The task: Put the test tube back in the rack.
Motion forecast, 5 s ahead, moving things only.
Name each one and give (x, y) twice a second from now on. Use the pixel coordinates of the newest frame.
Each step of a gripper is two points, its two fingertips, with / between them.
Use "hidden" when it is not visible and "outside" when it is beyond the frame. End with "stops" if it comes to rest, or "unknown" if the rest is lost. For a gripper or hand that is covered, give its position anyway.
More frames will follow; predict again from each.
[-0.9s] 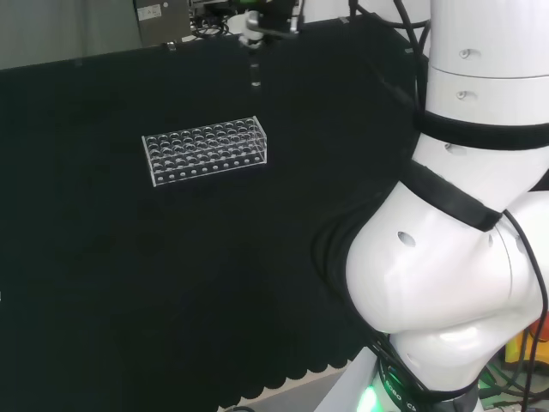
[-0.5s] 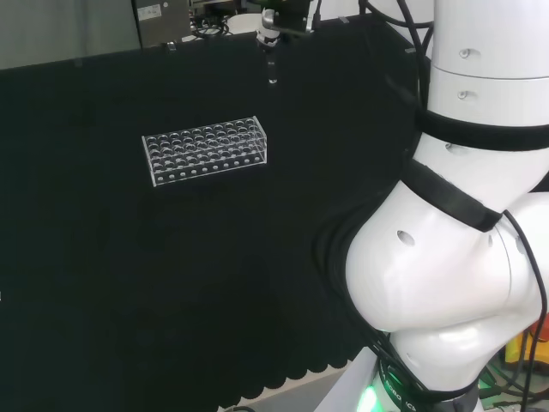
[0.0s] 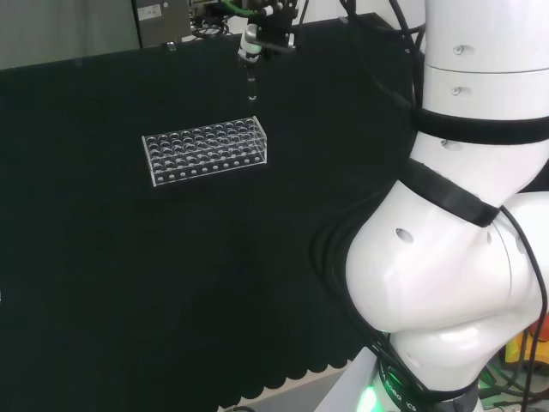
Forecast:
clear glass test tube: (250, 75) (247, 86) (244, 97) (241, 108) (242, 111) (243, 113) (243, 122) stops
robot gripper: (246, 64)/(256, 61) (243, 76)/(253, 72) (240, 88)/(250, 84) (237, 100)/(247, 95) (238, 102)/(248, 98) (239, 105)/(249, 100) (239, 115)/(250, 111) (238, 124)/(249, 118) (238, 125)/(249, 120) (237, 117)/(254, 112) (236, 98)/(256, 93)

